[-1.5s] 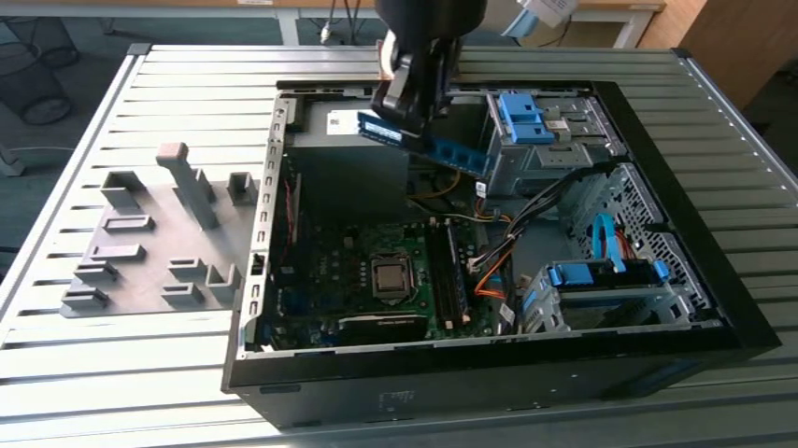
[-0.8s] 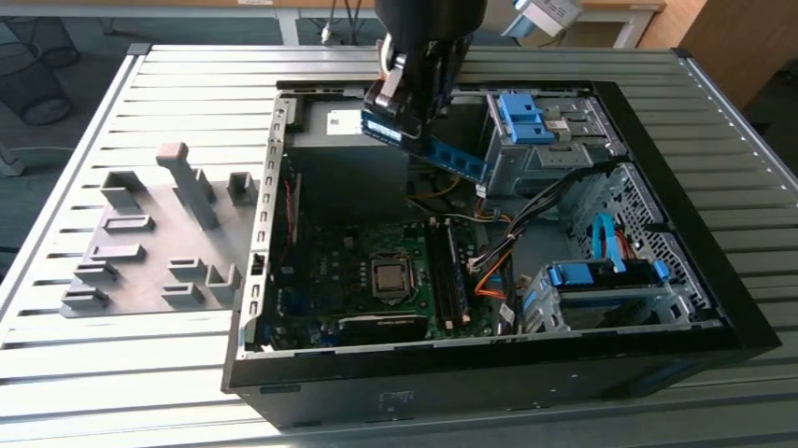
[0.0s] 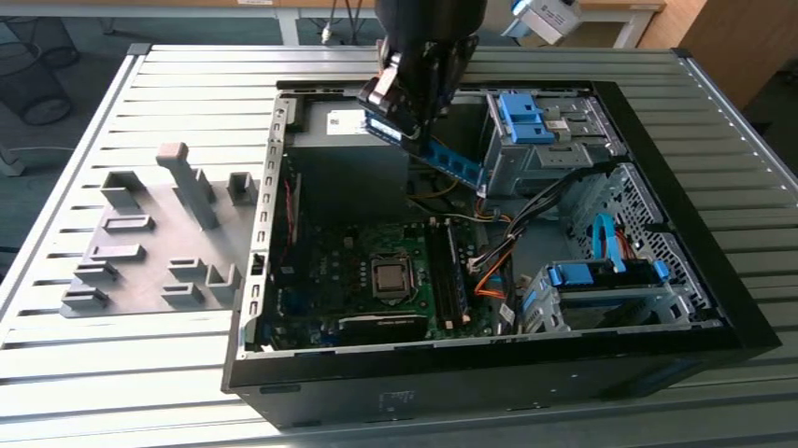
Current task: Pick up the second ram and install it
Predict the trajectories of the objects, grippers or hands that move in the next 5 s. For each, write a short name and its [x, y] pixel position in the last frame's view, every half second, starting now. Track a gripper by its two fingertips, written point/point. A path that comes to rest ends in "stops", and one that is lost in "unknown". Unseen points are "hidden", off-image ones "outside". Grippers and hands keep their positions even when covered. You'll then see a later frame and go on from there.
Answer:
blue RAM stick: [423, 149] [423, 151] [423, 152] [423, 153] [423, 154] [423, 156] [423, 158] [423, 159] [421, 161] stops

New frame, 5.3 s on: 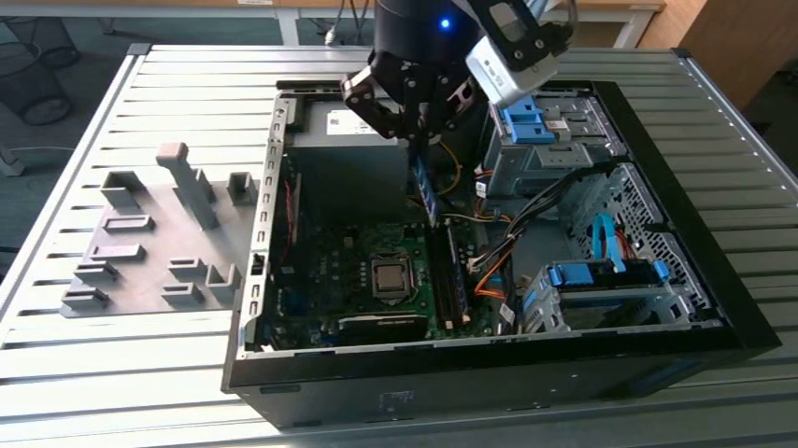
blue RAM stick: [419, 167] [420, 173] [422, 179] [424, 185] [430, 190] [435, 195] [438, 201] [439, 203] [440, 204] stops
gripper: [416, 164]/[412, 165] [417, 171]/[414, 171] [419, 175]/[415, 175] [420, 180]/[416, 181] [427, 185]/[423, 185] [432, 189]/[428, 189] [436, 194]/[432, 195] [437, 199]/[434, 200] stops

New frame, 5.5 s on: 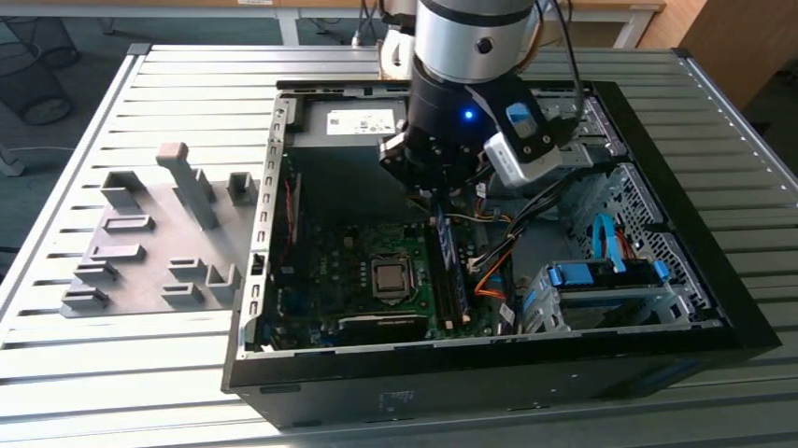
blue RAM stick: [443, 215] [447, 222] [449, 229] [448, 236] [447, 241] [446, 245] [444, 249] [444, 253] [443, 257] stops
gripper: [437, 209]/[433, 209] [440, 215]/[437, 216] [444, 220]/[441, 220] [443, 227]/[440, 227] [443, 234]/[440, 234] [442, 239]/[439, 239] [441, 243]/[438, 243] [440, 248]/[437, 248] [439, 254]/[436, 254] stops

